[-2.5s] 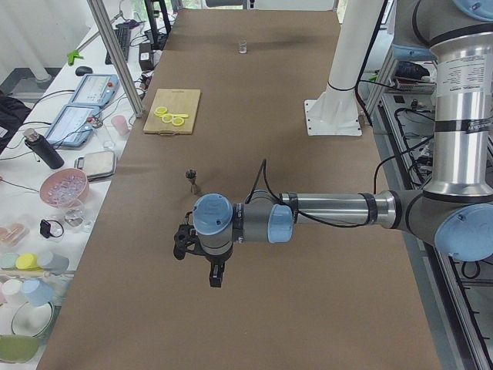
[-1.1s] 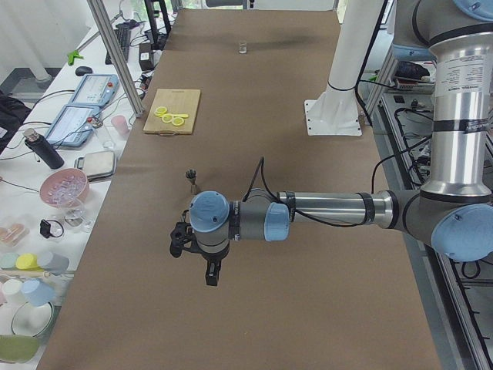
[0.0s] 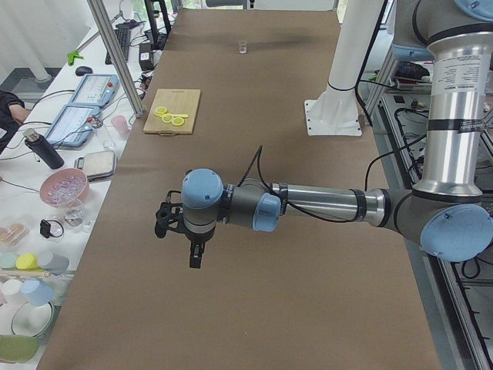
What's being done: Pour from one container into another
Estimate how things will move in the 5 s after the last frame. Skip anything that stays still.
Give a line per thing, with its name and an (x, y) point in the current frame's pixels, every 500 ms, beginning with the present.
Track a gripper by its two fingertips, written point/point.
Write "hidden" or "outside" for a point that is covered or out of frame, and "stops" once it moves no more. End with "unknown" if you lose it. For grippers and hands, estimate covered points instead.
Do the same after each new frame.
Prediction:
robot's left gripper: (197, 262)/(202, 233) (189, 252)/(192, 224) (179, 239)/(181, 213) (172, 222)/(172, 197) (170, 208)/(167, 186) (176, 192)/(171, 172) (179, 180)/(175, 162) (175, 173)/(170, 156) (180, 174)/(175, 157) (179, 174)/(173, 157) (184, 176)/(179, 160)
robot's right gripper: (253, 10)/(252, 3) (253, 10)/(252, 3) (252, 11)/(249, 5) (254, 15)/(248, 9) (253, 23)/(245, 18) (254, 30)/(245, 26) (257, 33)/(248, 30) (255, 37)/(247, 33) (254, 46)/(245, 41) stops

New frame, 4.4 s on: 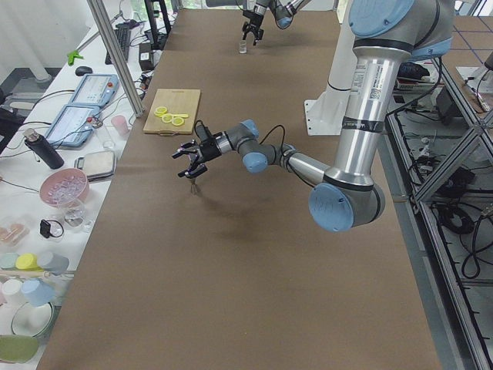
robot's left gripper: (179, 175)/(173, 158) (183, 176)/(178, 159) (189, 180)/(184, 164) (194, 187)/(189, 171) (194, 188)/(189, 172) (194, 188)/(189, 173) (194, 190)/(189, 175) (193, 191)/(188, 177) (191, 190)/(188, 179) stops
robot's right gripper: (255, 47)/(246, 42) (255, 48)/(246, 43) (252, 48)/(243, 43) (248, 49)/(239, 44) (247, 50)/(238, 45) (247, 53)/(238, 48) (247, 54)/(239, 49) (247, 54)/(240, 50) (246, 54)/(241, 51) (246, 53)/(241, 51) (240, 49)/(235, 47)

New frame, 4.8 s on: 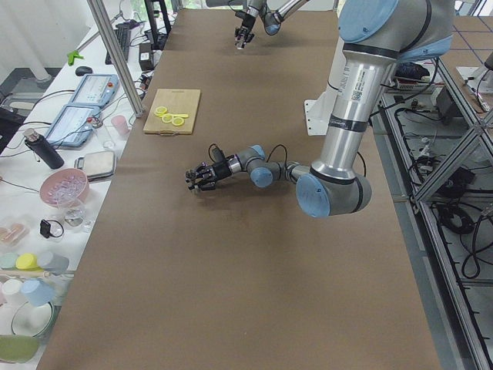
metal jigger: (193, 182) (192, 180) (192, 177) (192, 165) (195, 153) (199, 140) (205, 127) (213, 116) (221, 107) (228, 100) (232, 94)
small clear glass cup: (240, 43) (229, 42) (220, 39) (219, 36) (220, 35) (225, 38) (229, 41) (233, 47) (236, 52) (239, 56) (240, 58)
robot's left gripper: (190, 189)/(187, 181) (189, 187)/(187, 183) (189, 183)/(187, 179) (189, 171)/(188, 167) (191, 160)/(190, 157) (194, 149)/(194, 146) (200, 134)/(201, 131) (209, 120)/(211, 118) (217, 110)/(220, 109) (226, 101)/(229, 101) (230, 92)/(234, 92)
robot's right gripper: (244, 50)/(239, 48) (229, 49)/(223, 47) (223, 46)/(218, 44) (222, 41)/(216, 39) (224, 42)/(218, 39) (230, 46)/(224, 42) (232, 49)/(226, 45) (236, 54)/(230, 51) (240, 60)/(233, 57) (244, 64)/(236, 62) (245, 67)/(237, 64)

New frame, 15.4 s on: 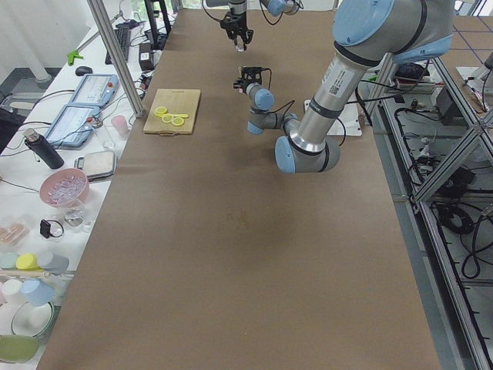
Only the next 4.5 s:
metal jigger: (241, 79) (234, 82) (226, 84) (224, 90) (223, 95) (222, 100) (211, 110) (205, 119) (201, 129) (199, 138)
small clear glass cup: (240, 45) (242, 35) (244, 25) (244, 25) (242, 27) (240, 29) (239, 38) (239, 44) (240, 49) (240, 50)
robot's left gripper: (241, 80)/(244, 80) (234, 79)/(238, 78) (225, 84)/(229, 84) (220, 88)/(224, 88) (220, 97)/(224, 96) (213, 104)/(216, 102) (205, 113)/(208, 110) (199, 123)/(201, 120) (196, 133)/(197, 129) (194, 144)/(195, 140)
robot's right gripper: (247, 53)/(239, 51) (243, 43)/(236, 40) (247, 34)/(241, 32) (249, 31)/(243, 28) (244, 36)/(238, 34) (240, 39)/(235, 36) (241, 46)/(235, 43) (241, 53)/(236, 50) stops

